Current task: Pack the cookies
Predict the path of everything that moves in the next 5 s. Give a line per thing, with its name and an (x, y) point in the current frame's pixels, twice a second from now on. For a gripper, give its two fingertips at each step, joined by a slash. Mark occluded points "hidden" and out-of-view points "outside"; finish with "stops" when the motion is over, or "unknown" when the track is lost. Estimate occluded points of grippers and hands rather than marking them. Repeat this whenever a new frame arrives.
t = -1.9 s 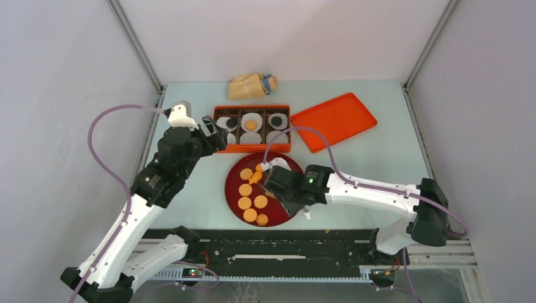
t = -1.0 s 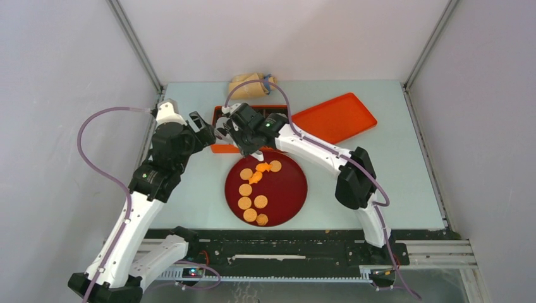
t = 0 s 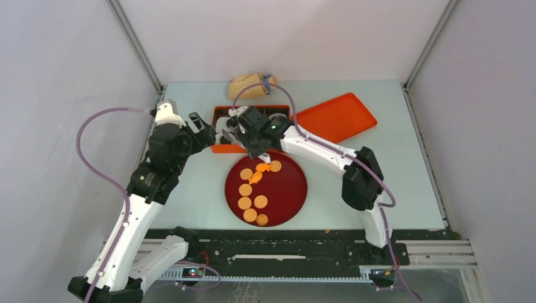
metal tongs: (245, 146) (281, 162) (299, 188) (295, 176) (291, 164) (278, 154) (269, 150) (271, 155) (283, 172) (290, 204) (291, 220)
round golden cookie: (276, 166) (276, 166) (275, 164) (273, 154) (270, 143) (259, 137) (252, 135) (251, 138) stops
left gripper: (194, 114)/(214, 138) (198, 113)/(219, 137) (203, 111)/(225, 134) (203, 111)/(225, 133) (203, 110)/(225, 132) (203, 110)/(225, 131) (203, 110)/(225, 132) (204, 110)/(226, 132) (205, 110)/(227, 132) (207, 111)/(230, 133) (207, 116)/(230, 138)
right gripper: (251, 156)/(260, 150) (287, 177)/(297, 170) (303, 202)/(313, 195) (300, 191)/(311, 184) (298, 181)/(308, 173) (282, 167)/(293, 160) (273, 161)/(283, 154) (275, 166)/(285, 159) (290, 188)/(300, 180) (297, 220)/(305, 210) (299, 234)/(308, 224)

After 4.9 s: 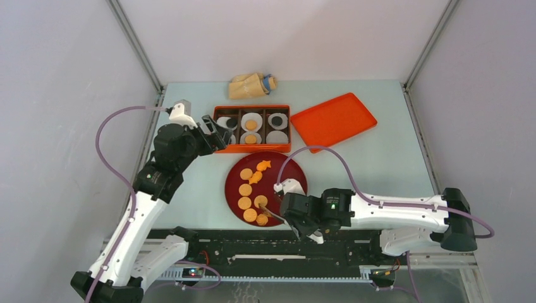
metal tongs: (291, 221) (287, 217) (288, 193) (289, 153) (288, 155) (292, 207) (286, 213) (287, 193) (297, 158) (287, 176) (289, 200)
round golden cookie: (260, 202) (262, 198) (263, 193) (264, 193) (264, 193) (264, 193) (262, 192) (264, 187) stops
left gripper: (207, 116)/(229, 138) (207, 116)/(230, 137) (208, 116)/(231, 137) (212, 116)/(232, 137) stops
right gripper: (300, 234)/(308, 224) (295, 231)/(304, 223) (293, 207)/(303, 200) (292, 168)/(303, 162) (292, 172)/(303, 165) (300, 223)/(309, 214) (293, 229)/(303, 221) (293, 210)/(303, 202) (301, 175)/(312, 169) (294, 194)/(304, 186) (296, 217)/(306, 207)

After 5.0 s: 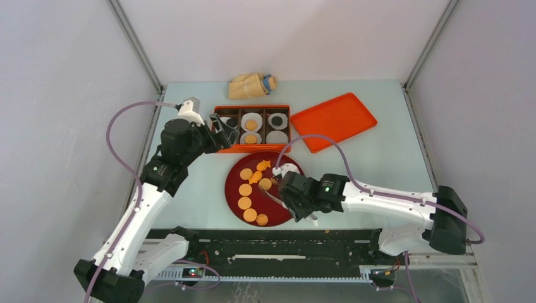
metal tongs: (289, 200) (288, 197) (291, 184) (296, 156) (293, 150) (295, 148) (310, 145) (347, 165) (342, 178) (339, 182) (340, 182)
round golden cookie: (265, 184) (266, 183) (269, 167) (280, 138) (281, 133) (279, 137) stops
left gripper: (214, 115)/(234, 136) (213, 116)/(234, 136) (212, 116)/(234, 136) (215, 114)/(236, 136) (220, 114)/(239, 136) (220, 114)/(240, 136) (223, 114)/(242, 136) (237, 114)/(254, 138) (239, 113)/(256, 137) stops
right gripper: (296, 217)/(306, 208) (294, 213)/(304, 205) (296, 201)/(307, 194) (299, 171)/(310, 165) (296, 164)/(307, 158) (297, 161)/(308, 156) (309, 161)/(320, 158) (341, 181)/(352, 183) (334, 193)/(348, 196) (327, 191)/(348, 196) (317, 139)/(334, 142)

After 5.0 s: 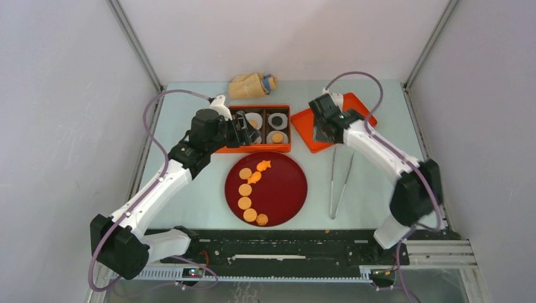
orange box lid: (333, 122) (333, 122) (329, 120) (329, 118) (329, 118) (329, 119) (321, 121) (317, 116) (319, 100) (316, 112) (312, 113)
left gripper: (241, 112)/(258, 136) (241, 112)/(258, 136) (241, 112)/(258, 136) (241, 112)/(258, 136) (241, 112)/(258, 136) (241, 113)/(258, 136) (246, 116)/(260, 139) (258, 106)/(270, 129) (281, 104)/(294, 126) (284, 97)/(295, 120) (282, 104)/(292, 125)
right gripper: (317, 138)/(334, 141) (335, 133)/(352, 139) (333, 139)/(348, 145) (333, 138)/(346, 145) (332, 132)/(345, 139) (334, 133)/(342, 139) (336, 130)/(341, 136) (339, 121)/(340, 126) (343, 105)/(343, 110) (341, 116)/(341, 120) (337, 119)/(336, 123)

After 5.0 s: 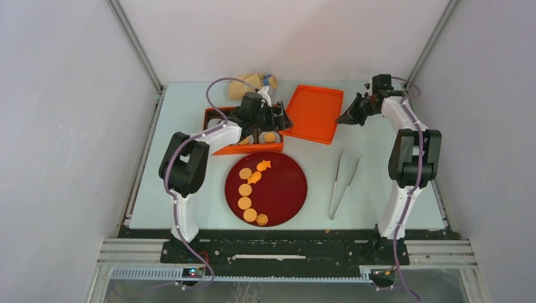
orange box lid: (312, 114) (313, 105) (307, 106) (300, 101) (296, 99) (303, 103) (315, 90) (294, 81) (256, 103) (239, 117) (239, 118)
left gripper: (281, 104)/(292, 126) (286, 112)/(291, 116) (283, 110)/(287, 113) (278, 103)/(281, 107) (274, 97)/(278, 102) (272, 79)/(284, 95) (273, 67)/(278, 74) (225, 95)/(227, 100) (203, 111)/(203, 118) (201, 122)/(199, 129) (205, 123)/(202, 129)
right gripper: (338, 119)/(337, 123) (334, 123)/(333, 126) (311, 130)/(316, 134) (290, 129)/(296, 130) (276, 127)/(282, 124) (279, 125)/(286, 122) (302, 106)/(309, 104) (307, 92)/(311, 95) (283, 104)/(286, 108) (263, 113)/(265, 117) (263, 115)/(266, 118)

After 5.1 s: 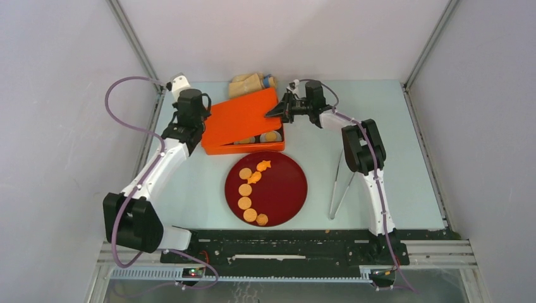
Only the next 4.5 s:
orange compartment box: (244, 129) (250, 128) (254, 127) (255, 126) (255, 126) (255, 126) (257, 124) (261, 121) stops
orange box lid: (241, 117) (250, 120) (255, 121) (255, 122) (255, 122) (255, 122) (257, 121) (261, 118) stops
left gripper: (206, 121)/(204, 128) (225, 128)/(223, 133) (236, 125)/(234, 130) (242, 123)/(239, 128) (240, 124)/(237, 128) (215, 134)/(211, 139) (221, 142)/(218, 147) (224, 138)/(220, 143) (224, 136)/(221, 141) (223, 134)/(219, 139)
right gripper: (265, 115)/(268, 118) (271, 117)/(275, 121) (279, 111)/(291, 127) (290, 109)/(297, 125) (302, 108)/(305, 112) (306, 118)/(309, 120) (302, 120)/(305, 122) (305, 114)/(309, 116) (291, 111)/(295, 113) (293, 118)/(297, 121)

